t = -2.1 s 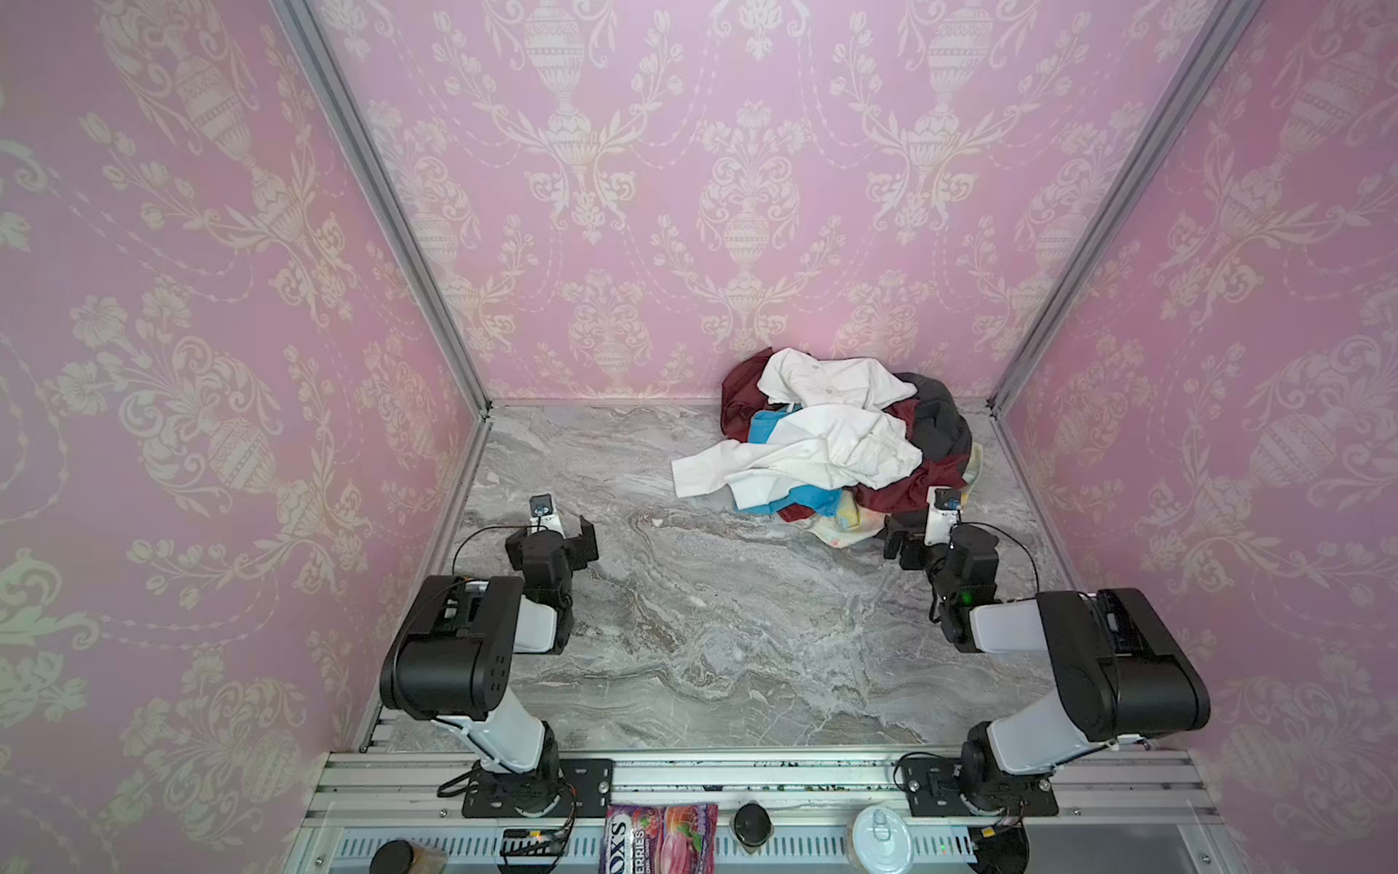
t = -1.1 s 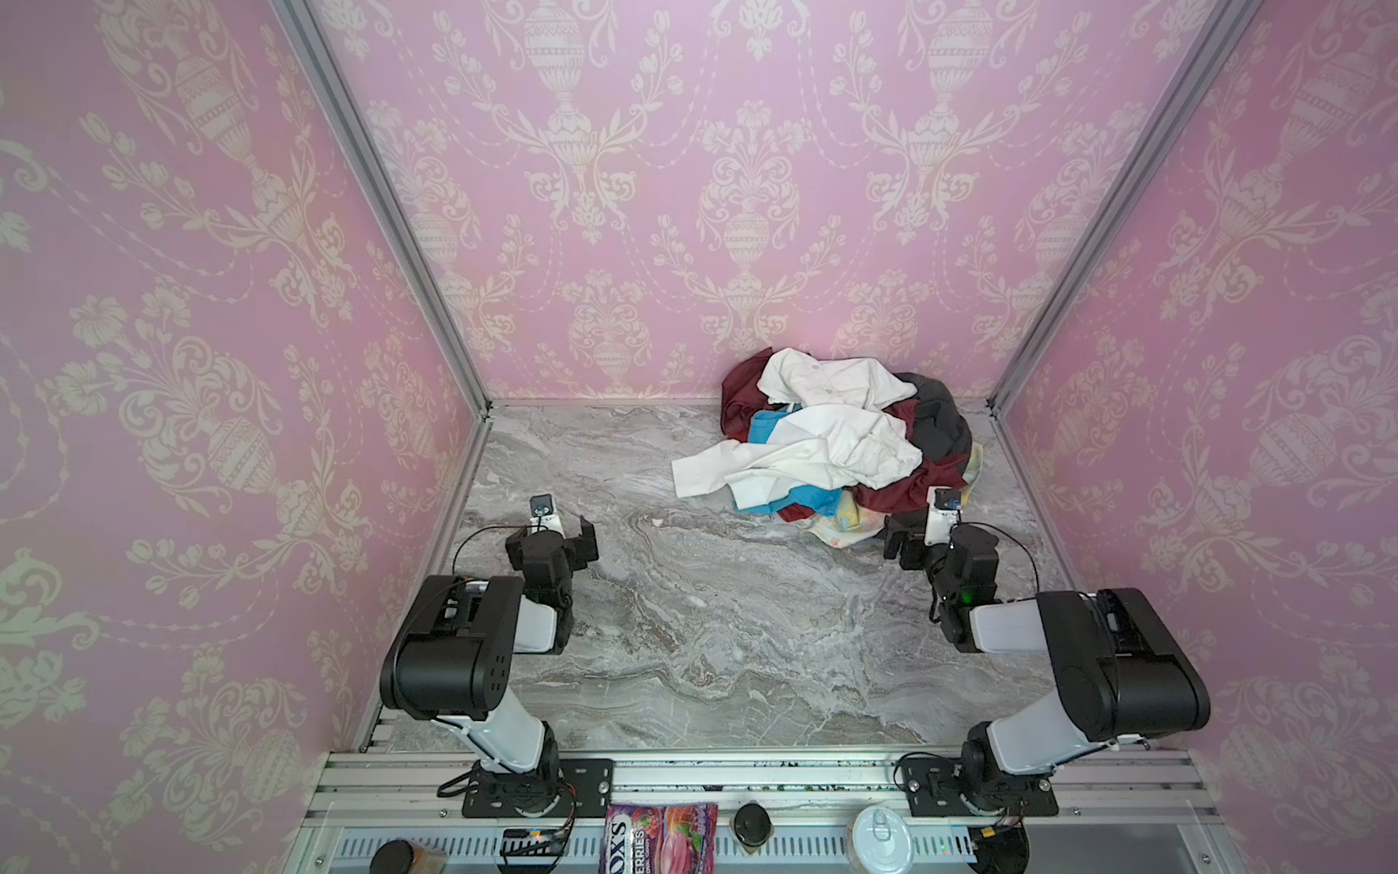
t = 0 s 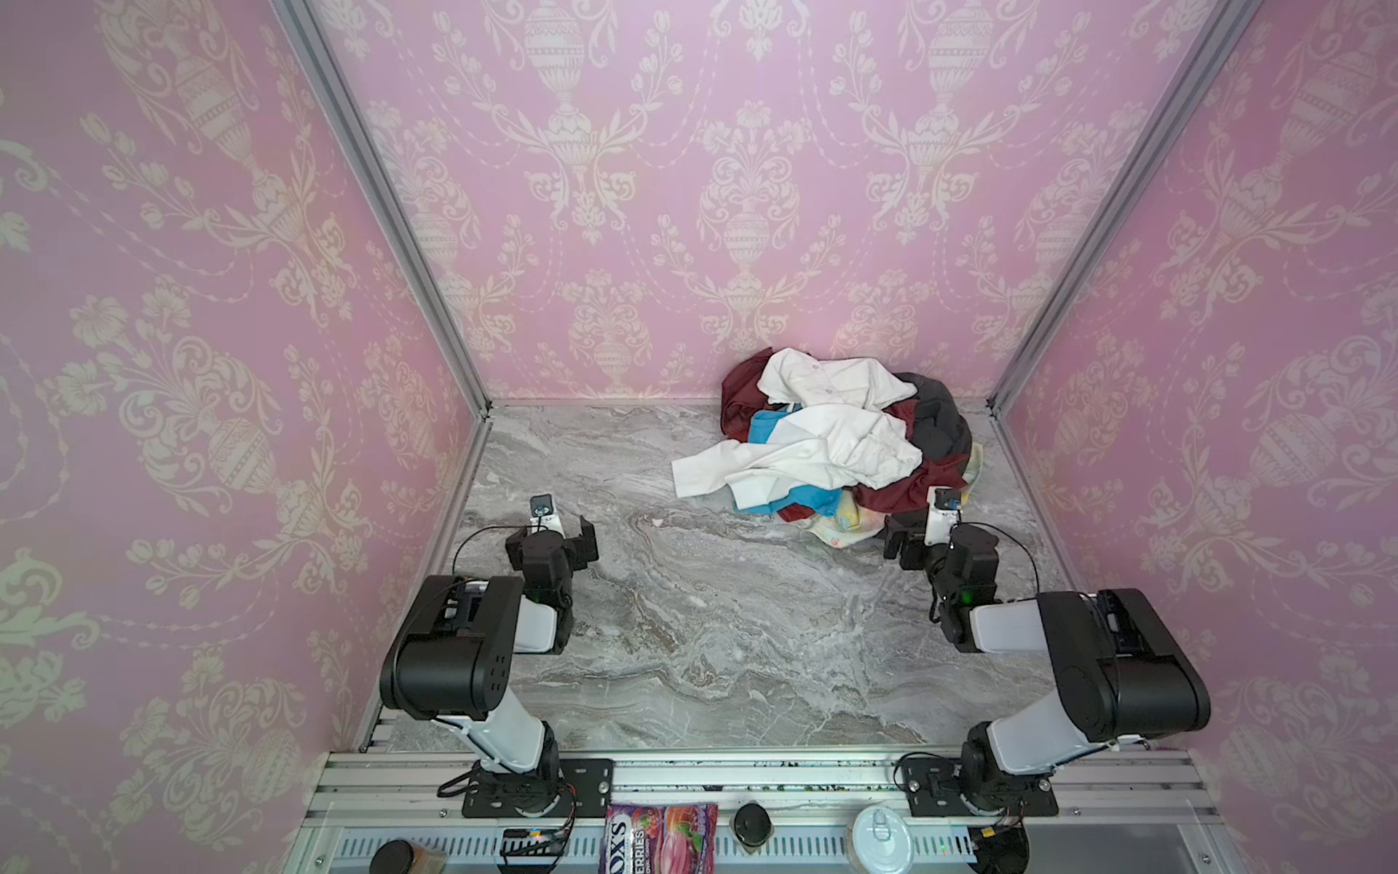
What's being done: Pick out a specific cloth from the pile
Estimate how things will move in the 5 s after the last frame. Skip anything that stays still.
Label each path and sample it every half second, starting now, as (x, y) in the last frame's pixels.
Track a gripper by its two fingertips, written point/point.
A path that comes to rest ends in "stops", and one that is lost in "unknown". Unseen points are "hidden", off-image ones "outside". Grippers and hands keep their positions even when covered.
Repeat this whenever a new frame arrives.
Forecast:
blue cloth: (791, 468) (791, 468) (791, 468) (791, 468) (791, 468) (791, 468) (791, 468) (799, 462) (821, 438) stops
white cloth: (813, 433) (813, 433) (813, 433) (813, 433) (813, 433) (813, 433) (813, 433) (802, 421) (803, 400) (794, 397) (786, 394)
left gripper: (531, 518)/(583, 516) (539, 485)/(594, 483) (625, 456)/(661, 459) (681, 474)/(706, 486) (710, 484)/(733, 503) (719, 490)/(738, 512) (719, 494)/(736, 513) (720, 489)/(740, 508) (735, 475)/(755, 494) (766, 465)/(787, 482) (797, 452)/(818, 467)
right gripper: (887, 520)/(937, 518) (913, 511)/(961, 505) (908, 496)/(941, 480) (848, 515)/(871, 499) (822, 511)/(841, 491) (818, 507)/(832, 489) (821, 494)/(828, 487) (835, 435)/(842, 429) (858, 360)/(864, 353) (866, 326)/(873, 318) (875, 302)/(881, 293)

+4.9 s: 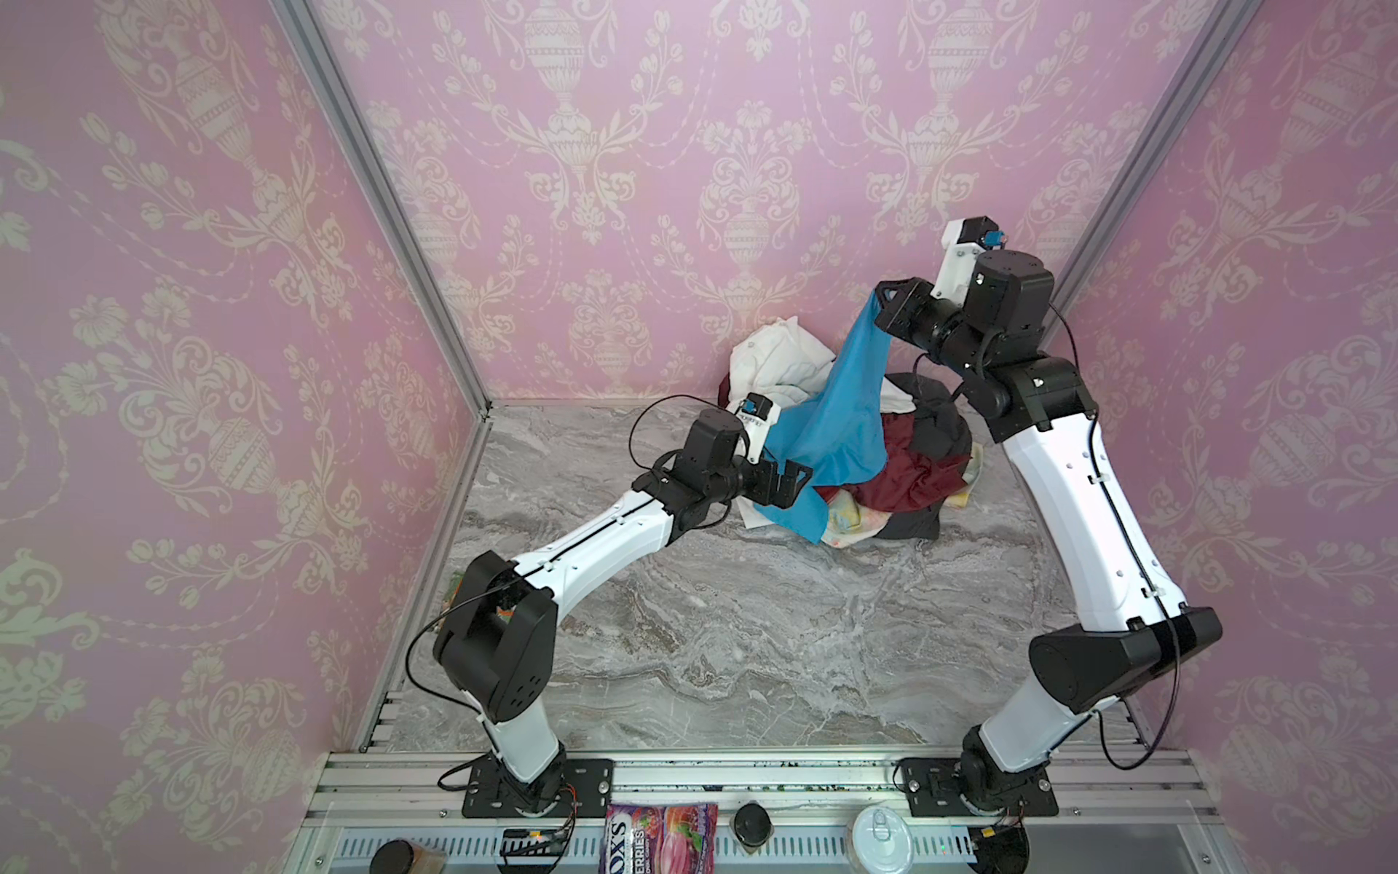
blue cloth: (828, 433) (832, 445) (828, 459) (824, 454) (826, 437) (811, 424) (745, 407) (605, 409) (577, 448) (574, 457) (581, 485)
white cloth: (786, 393) (785, 395) (784, 395) (782, 400) (773, 413) stops
left gripper: (793, 457)/(815, 472) (822, 424)/(837, 437) (828, 422)/(837, 428) (830, 382)/(837, 389) (826, 356)/(832, 363) (810, 319)/(816, 325) (737, 300)/(744, 307) (611, 304)/(618, 310) (550, 345)/(557, 352) (557, 354)/(564, 361) (564, 429)/(570, 436)
right gripper: (874, 297)/(880, 288) (881, 330)/(888, 321) (900, 402)/(911, 385) (885, 439)/(906, 420) (872, 459)/(896, 441) (865, 468)/(891, 451) (835, 480)/(862, 469) (771, 492)/(802, 500) (740, 507)/(771, 520) (727, 503)/(758, 518) (731, 526)/(760, 538)

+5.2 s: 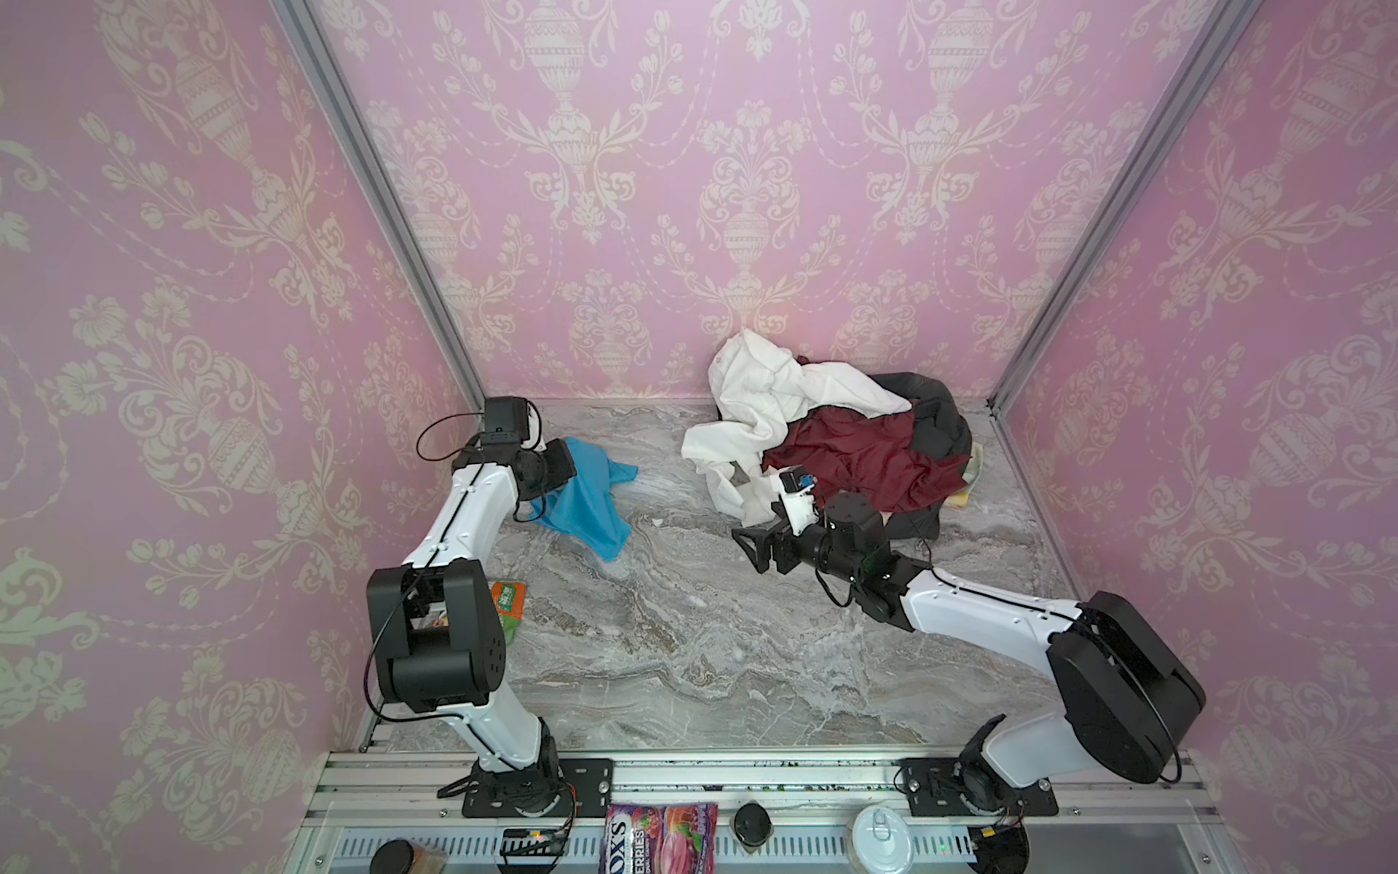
blue cloth: (583, 494) (586, 495) (577, 489) (554, 485) (546, 470) stops
left gripper: (566, 454)/(572, 461) (570, 487)/(576, 494) (563, 480)/(569, 487) (540, 476)/(547, 483) (529, 459)/(535, 465) (526, 443)/(541, 457) (529, 416)/(548, 436) (537, 420)/(561, 431) (536, 475)/(573, 477) (536, 511)/(583, 509) (537, 524)/(590, 522)
right gripper: (732, 533)/(760, 544) (737, 538)/(768, 551) (738, 536)/(768, 550) (733, 544)/(763, 557) (723, 540)/(754, 553) (724, 537)/(755, 550) (748, 516)/(780, 527) (819, 476)/(854, 483) (864, 496)/(906, 498) (882, 517)/(929, 516) (882, 531)/(931, 528)

